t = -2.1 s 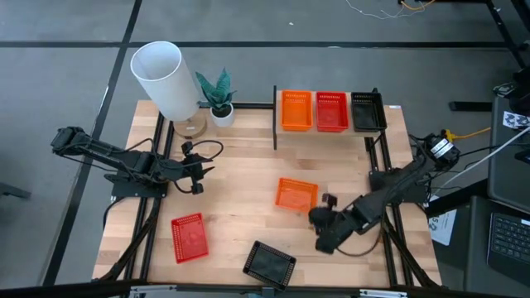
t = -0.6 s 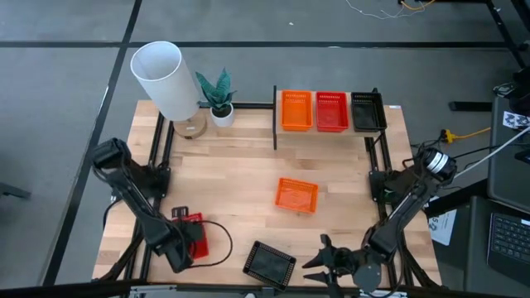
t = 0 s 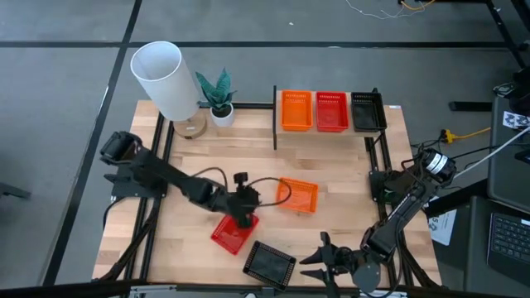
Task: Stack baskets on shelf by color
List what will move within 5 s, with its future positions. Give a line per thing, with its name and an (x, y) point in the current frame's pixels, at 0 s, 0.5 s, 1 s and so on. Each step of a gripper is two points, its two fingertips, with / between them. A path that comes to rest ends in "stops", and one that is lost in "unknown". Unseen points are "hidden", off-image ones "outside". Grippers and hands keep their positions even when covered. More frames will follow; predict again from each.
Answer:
red plastic basket: (234, 230) (235, 228) (251, 213) (256, 210) (262, 206) (265, 204) stops
black plastic basket: (269, 265) (269, 265) (269, 265) (272, 262) (275, 260) (297, 245) (301, 241) (301, 241) (299, 238) (297, 231) (308, 204)
orange plastic basket: (296, 195) (296, 195) (296, 195) (301, 192) (305, 188) stops
robot's left gripper: (262, 198)/(263, 204) (218, 251)/(216, 257) (234, 231)/(233, 236) (233, 267)/(231, 273) (243, 287)/(240, 294) (279, 245)/(278, 251) (262, 225)/(260, 232) (240, 203)/(238, 209) (237, 197)/(236, 203) (228, 191)/(227, 197) (225, 186)/(225, 193)
robot's right gripper: (301, 273)/(300, 264) (302, 276)/(301, 267) (302, 276)/(301, 267) (303, 275)/(302, 266) (303, 275)/(301, 266) (305, 279)/(304, 270) (309, 280)/(308, 271) (309, 272)/(308, 264) (304, 265)/(303, 257) (299, 256)/(299, 255) (319, 229)/(319, 229)

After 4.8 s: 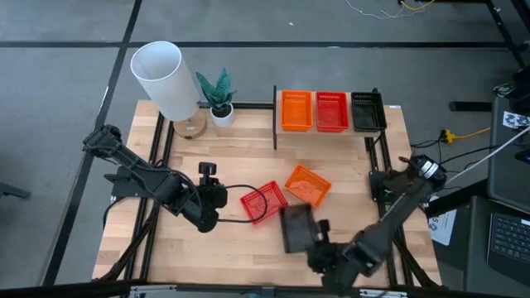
black plastic basket: (299, 228) (321, 170) (364, 119) (380, 109) (385, 103) (386, 98) (378, 101) (371, 104) (369, 107) stops
robot's left gripper: (225, 187)/(225, 193) (223, 183)/(222, 189) (220, 177)/(220, 183) (222, 168)/(222, 173) (228, 164)/(229, 170) (229, 161)/(230, 167) stops
robot's right gripper: (306, 250)/(306, 250) (325, 200)/(325, 200) (367, 136)/(367, 136) (382, 134)/(382, 134) (380, 128)/(380, 128) (383, 98)/(383, 98) (372, 110)/(372, 110) (375, 125)/(375, 125) (375, 124)/(375, 119) (357, 144)/(357, 139) (341, 184)/(340, 181)

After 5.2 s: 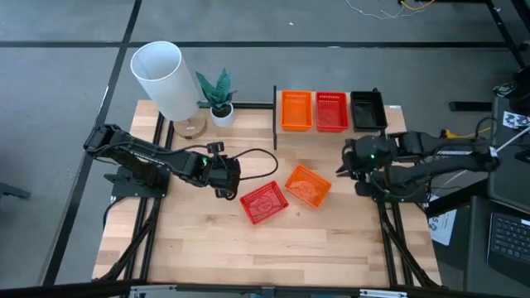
orange plastic basket: (308, 185) (308, 185) (308, 185) (307, 184) (314, 182) (300, 176) (295, 137) (298, 101) (298, 106) stops
robot's left gripper: (232, 163)/(233, 168) (233, 163)/(234, 168) (233, 163)/(234, 168) (233, 163)/(234, 168) (233, 165)/(234, 171) (230, 179)/(230, 185) (228, 189)/(228, 195) stops
robot's right gripper: (337, 177)/(337, 175) (327, 200)/(326, 197) (324, 204)/(323, 201) (322, 200)/(321, 198) (322, 200)/(322, 200) (312, 219)/(312, 218) (296, 151)/(296, 151) (301, 116)/(301, 116) (299, 119)/(299, 115) (294, 118)/(295, 114) (291, 168)/(291, 164)

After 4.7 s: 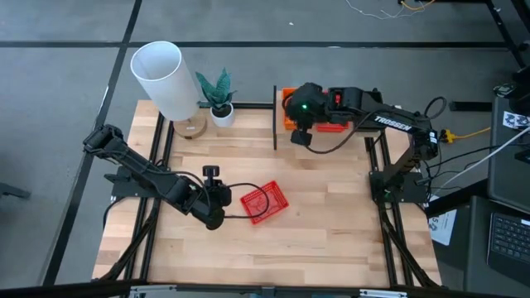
red plastic basket: (264, 203) (264, 203) (299, 207) (329, 212) (329, 210) (329, 208) (329, 206) (330, 204) (331, 200) stops
robot's left gripper: (228, 188)/(228, 194) (233, 196)/(233, 202) (269, 206)/(269, 211) (255, 192)/(255, 198) (231, 186)/(232, 191) stops
robot's right gripper: (292, 118)/(293, 114) (303, 187)/(303, 183) (331, 224)/(331, 220) (338, 236)/(339, 232) (329, 244)/(330, 240) (321, 242)/(322, 238) (321, 231)/(322, 227) (320, 228)/(322, 225) (321, 218)/(323, 215) stops

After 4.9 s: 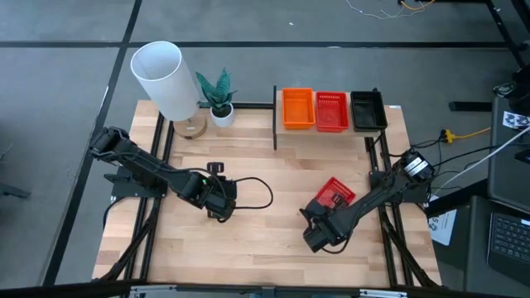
red plastic basket: (332, 200) (330, 194) (334, 147) (337, 103) (334, 106) (332, 110) stops
robot's left gripper: (229, 185)/(229, 190) (229, 185)/(229, 190) (229, 185)/(230, 190) (231, 184)/(231, 190) (233, 179)/(233, 185) (233, 177)/(234, 183) (233, 177)/(234, 183) (221, 172)/(222, 177) (217, 179)/(218, 185) (213, 172)/(213, 178) (213, 167)/(213, 173)
robot's right gripper: (320, 215)/(321, 214) (319, 228)/(319, 228) (319, 176)/(319, 175) (343, 123)/(343, 123) (336, 121)/(336, 121) (335, 124)/(335, 120) (333, 124)/(333, 117) (348, 145)/(349, 139) (353, 168)/(352, 162) (319, 152)/(320, 145) (318, 137)/(321, 131)

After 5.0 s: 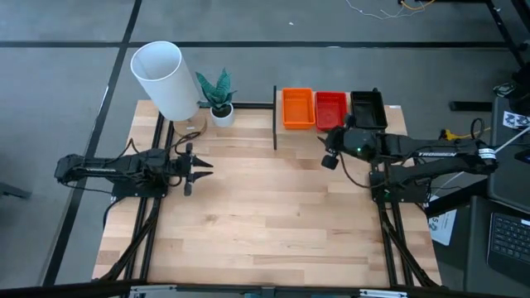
robot's right gripper: (318, 137)/(321, 131) (326, 131)/(330, 126) (318, 134)/(322, 128) (315, 166)/(316, 159) (314, 184)/(314, 178) (322, 171)/(323, 165) (334, 158)/(335, 152) (331, 168)/(331, 161) (331, 169)/(332, 162) stops

